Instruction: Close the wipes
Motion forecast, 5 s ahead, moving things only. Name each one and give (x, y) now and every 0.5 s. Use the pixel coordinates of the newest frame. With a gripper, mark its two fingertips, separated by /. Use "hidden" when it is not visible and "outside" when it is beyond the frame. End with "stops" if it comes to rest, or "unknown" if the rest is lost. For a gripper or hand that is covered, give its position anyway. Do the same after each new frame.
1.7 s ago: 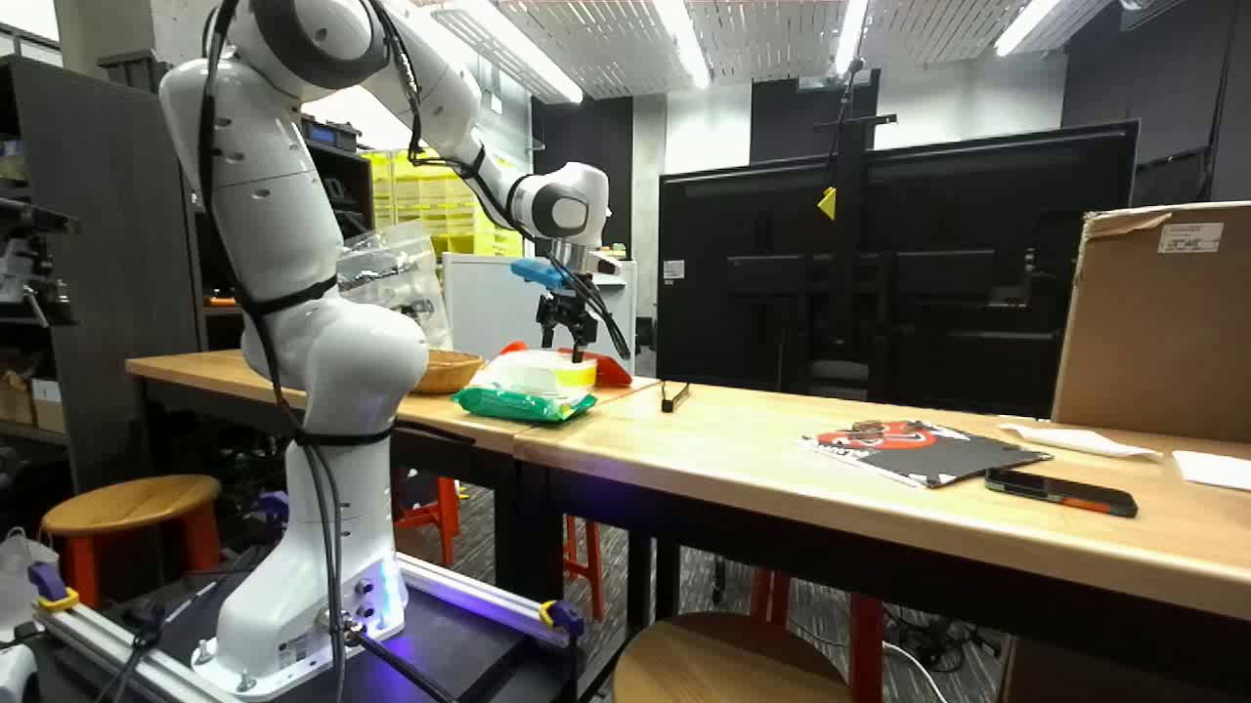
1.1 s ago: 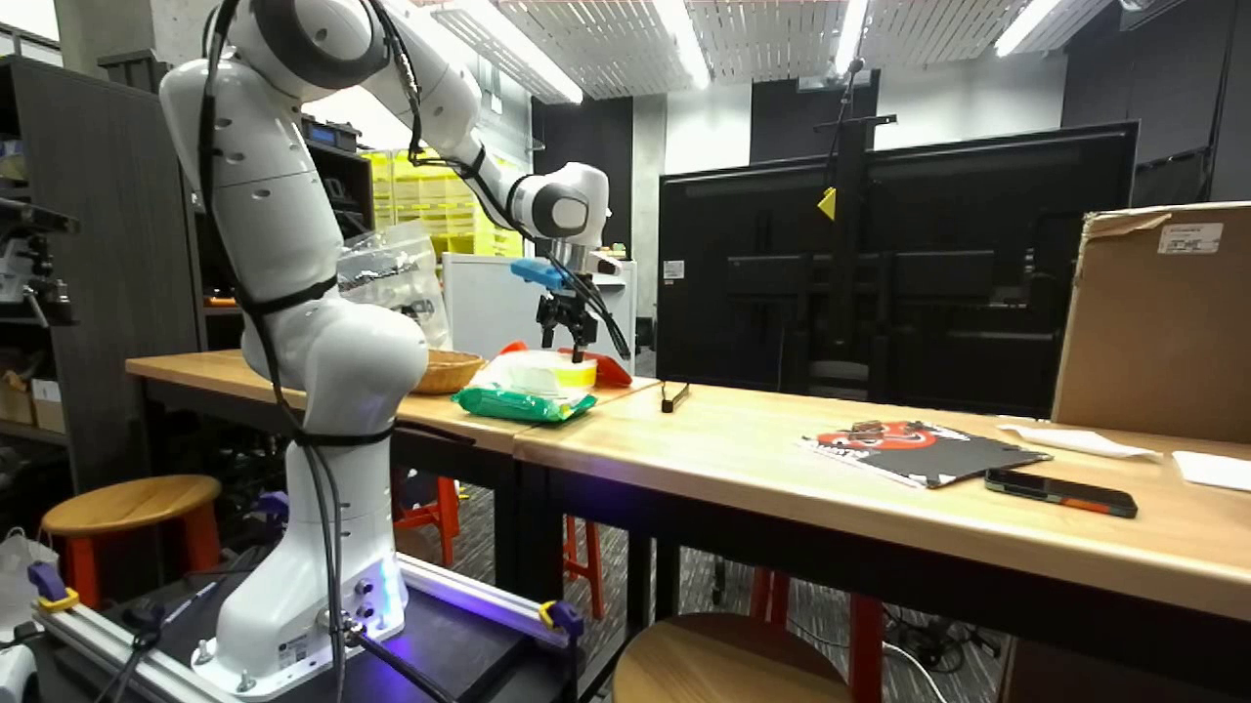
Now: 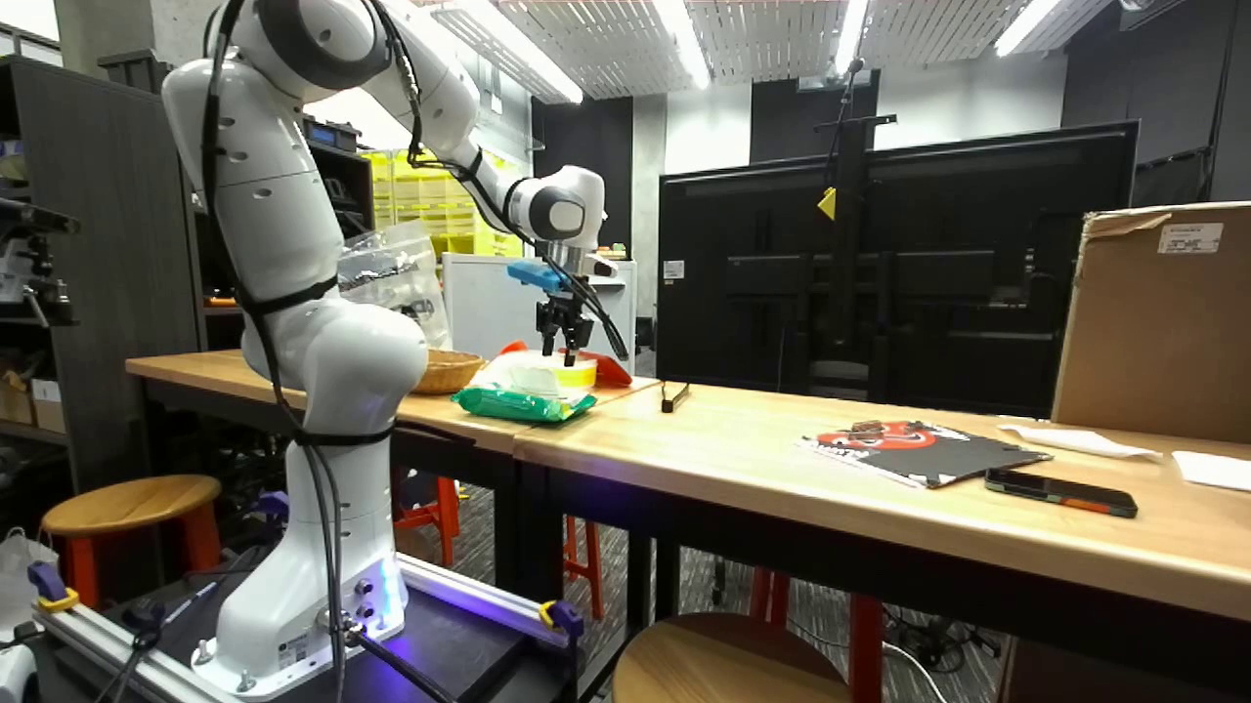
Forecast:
gripper: (568, 366)/(548, 356) (569, 362)/(540, 352) (563, 359)/(530, 355) (565, 353)/(531, 351) (567, 363)/(532, 358) (563, 374)/(534, 369) (555, 373)/(547, 371) (547, 368)/(547, 367) (535, 369)/(535, 369) stops

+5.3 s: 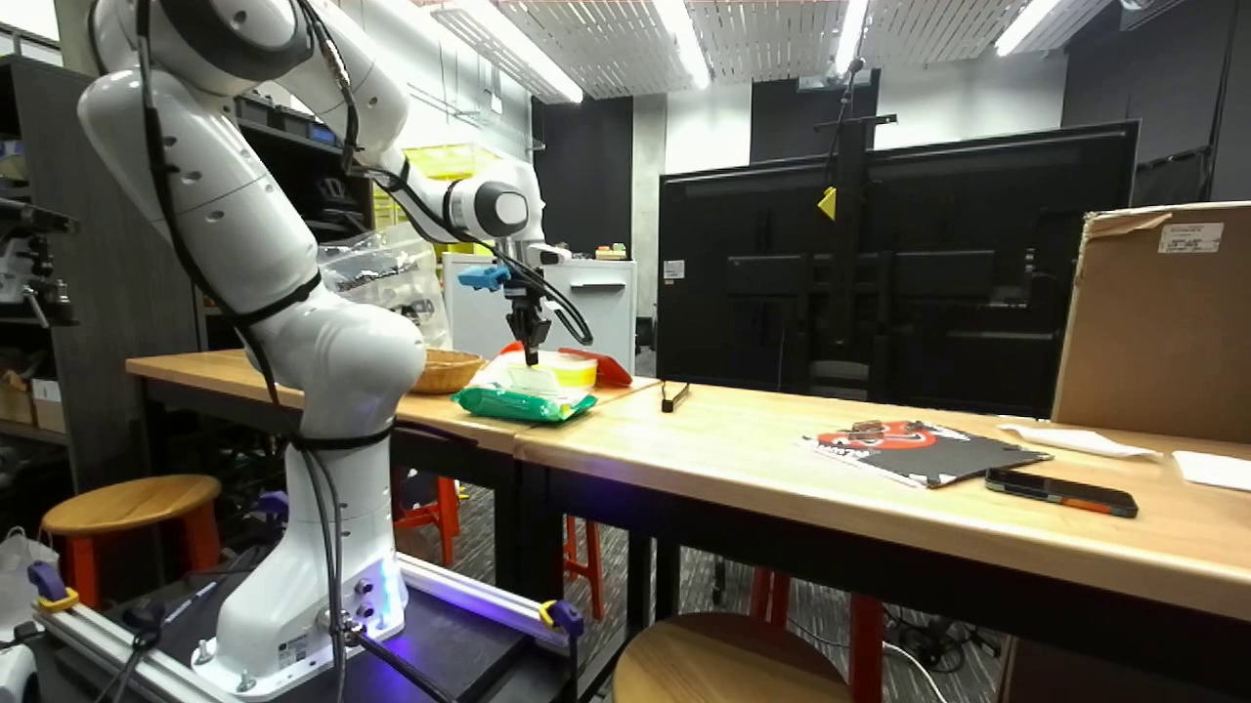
gripper: (533, 365)/(532, 364) (535, 362)/(535, 362) (534, 368)/(534, 368) (526, 391)/(526, 391) (528, 394)/(528, 394) (529, 393)/(528, 393) (527, 393)/(527, 393) stops

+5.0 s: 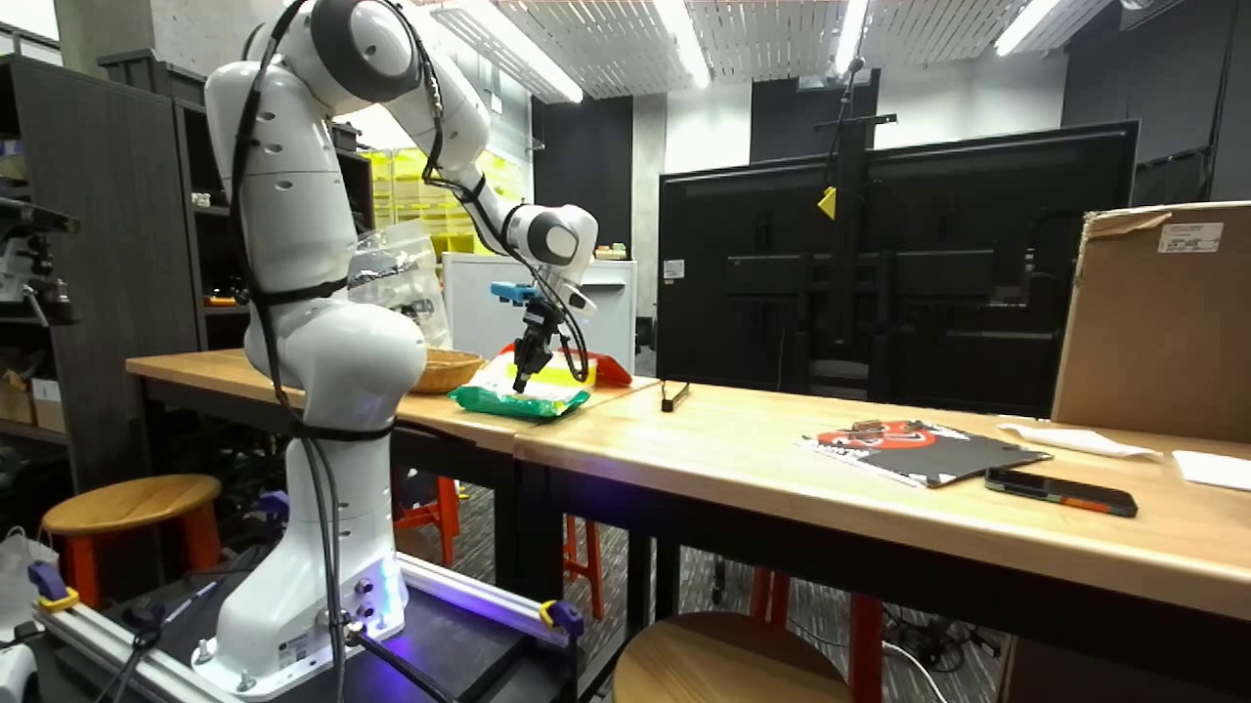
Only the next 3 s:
gripper: (518, 391)/(518, 391) (507, 391)/(507, 391) (513, 387)/(513, 387) (520, 377)/(520, 377) (526, 369)/(526, 369) (537, 365)/(537, 365) (538, 366)/(538, 366)

